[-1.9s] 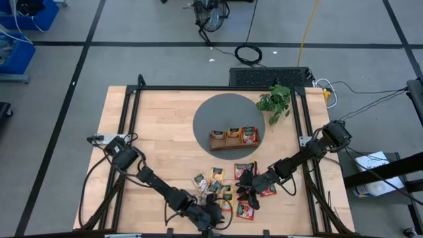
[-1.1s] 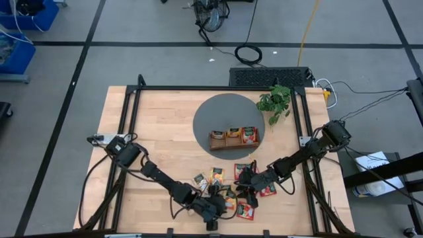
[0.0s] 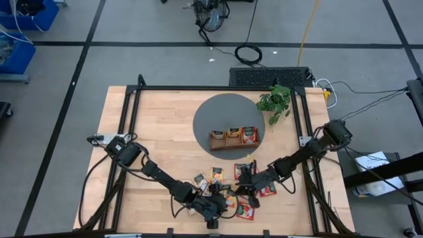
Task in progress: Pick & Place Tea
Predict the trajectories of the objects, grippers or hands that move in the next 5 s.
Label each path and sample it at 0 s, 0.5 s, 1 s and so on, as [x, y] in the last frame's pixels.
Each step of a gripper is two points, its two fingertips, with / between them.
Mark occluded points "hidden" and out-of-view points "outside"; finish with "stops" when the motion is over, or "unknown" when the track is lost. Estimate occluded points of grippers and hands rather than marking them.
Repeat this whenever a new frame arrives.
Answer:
yellow tea packet: [228, 191] [232, 170] [233, 135] stops
robot's left gripper: [228, 206]/[228, 210] [228, 211]/[228, 214] [227, 212]/[226, 215] [226, 212]/[226, 215] [219, 212]/[218, 216] [207, 212]/[207, 216] [209, 200]/[209, 203] [204, 198]/[205, 201] [205, 196]/[205, 199] [211, 193]/[212, 196] [212, 193]/[213, 196]
robot's right gripper: [234, 195]/[234, 195] [237, 165]/[237, 165] [238, 134]/[238, 134] [236, 135]/[236, 135] [236, 134]/[236, 129] [233, 172]/[230, 164] [226, 189]/[224, 182] [220, 198]/[218, 191] [219, 195]/[217, 188] [220, 195]/[219, 189] [219, 191]/[219, 191]

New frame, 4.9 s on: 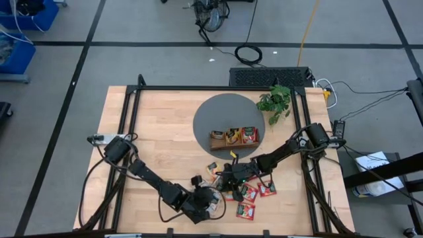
beige tea packet: [215, 184] [213, 188] [217, 155] [215, 140] [214, 137] stops
robot's left gripper: [211, 193]/[212, 196] [216, 200]/[216, 203] [215, 205]/[215, 209] [213, 204]/[213, 207] [212, 204]/[212, 208] [212, 204]/[212, 208] [212, 205]/[212, 208] [211, 204]/[211, 208] [219, 202]/[220, 205] [228, 190]/[228, 194] [224, 185]/[225, 189]
robot's right gripper: [219, 191]/[219, 191] [218, 189]/[218, 189] [216, 154]/[216, 154] [218, 138]/[218, 138] [217, 138]/[217, 138] [218, 136]/[218, 136] [217, 135]/[217, 130] [237, 143]/[237, 139] [255, 181]/[255, 180] [258, 183]/[258, 183] [254, 177]/[254, 177]

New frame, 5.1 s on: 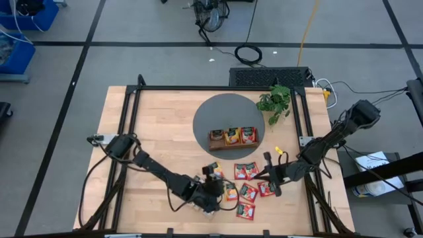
robot's left gripper: [224, 182]/[225, 185] [229, 181]/[230, 185] [233, 182]/[234, 185] [235, 172]/[236, 176] [239, 171]/[240, 174] [238, 171]/[242, 180] [239, 170]/[244, 180] [240, 168]/[244, 177] [238, 167]/[243, 176] [237, 163]/[242, 172] [237, 162]/[242, 171]
robot's right gripper: [253, 178]/[253, 178] [253, 186]/[253, 185] [252, 190]/[252, 190] [251, 191]/[251, 191] [251, 187]/[250, 187] [252, 175]/[252, 175] [255, 172]/[255, 172] [257, 175]/[257, 175] [251, 176]/[251, 176] stops

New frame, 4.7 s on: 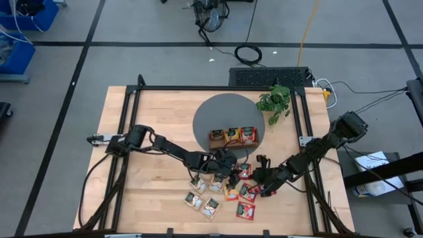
red tea packet: [244, 171] [244, 171] [243, 171] [240, 172] [238, 173] [237, 174] [236, 175] [236, 175] [236, 176] [244, 174] [251, 147]
robot's left gripper: [237, 162]/[242, 171] [237, 162]/[242, 171] [237, 162]/[242, 170] [237, 162]/[242, 171] [240, 166]/[242, 169] [244, 175]/[244, 175] [242, 180]/[242, 181] [243, 179]/[243, 179] [243, 179]/[243, 179] [238, 181]/[238, 185] [226, 205]/[225, 207]
robot's right gripper: [250, 177]/[250, 177] [249, 177]/[249, 177] [247, 177]/[247, 177] [243, 177]/[243, 177] [244, 178]/[244, 178] [249, 189]/[249, 188] [249, 185]/[248, 180] [245, 183]/[244, 172] [242, 178]/[242, 177] [245, 177]/[245, 177] [256, 146]/[256, 146]

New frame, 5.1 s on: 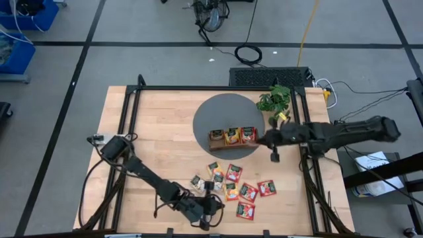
robot's left gripper: [226, 206]/[226, 206] [225, 205]/[225, 206] [224, 206]/[224, 206] [224, 206]/[224, 206] [224, 205]/[224, 207] [227, 198]/[227, 199] [223, 184]/[224, 187] [224, 183]/[226, 188] [228, 194]/[229, 199] [231, 188]/[232, 193] [231, 187]/[232, 193]
robot's right gripper: [255, 141]/[255, 141] [249, 130]/[249, 130] [249, 132]/[249, 132] [249, 133]/[249, 131] [246, 136]/[247, 131] [249, 167]/[249, 167] [247, 183]/[246, 182] [244, 187]/[244, 186] [243, 186]/[243, 185] [233, 203]/[232, 203] [232, 199]/[232, 198]

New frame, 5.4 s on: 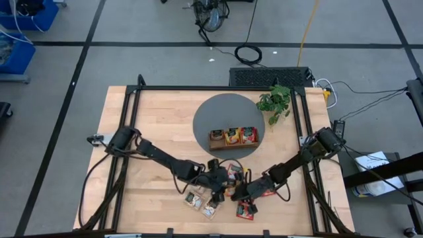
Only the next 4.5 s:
robot's left gripper: [228, 177]/[230, 186] [230, 170]/[231, 182] [228, 175]/[229, 185] [229, 177]/[230, 187] [229, 182]/[229, 183] [232, 181]/[232, 181] [234, 185]/[234, 185] stops
robot's right gripper: [235, 195]/[235, 194] [236, 195]/[236, 194] [236, 195]/[235, 194] [235, 195]/[235, 194] [235, 194]/[235, 194] [235, 204]/[233, 200] [245, 198]/[243, 188] [239, 188]/[238, 179] [239, 185]/[239, 185] [239, 183]/[239, 183]

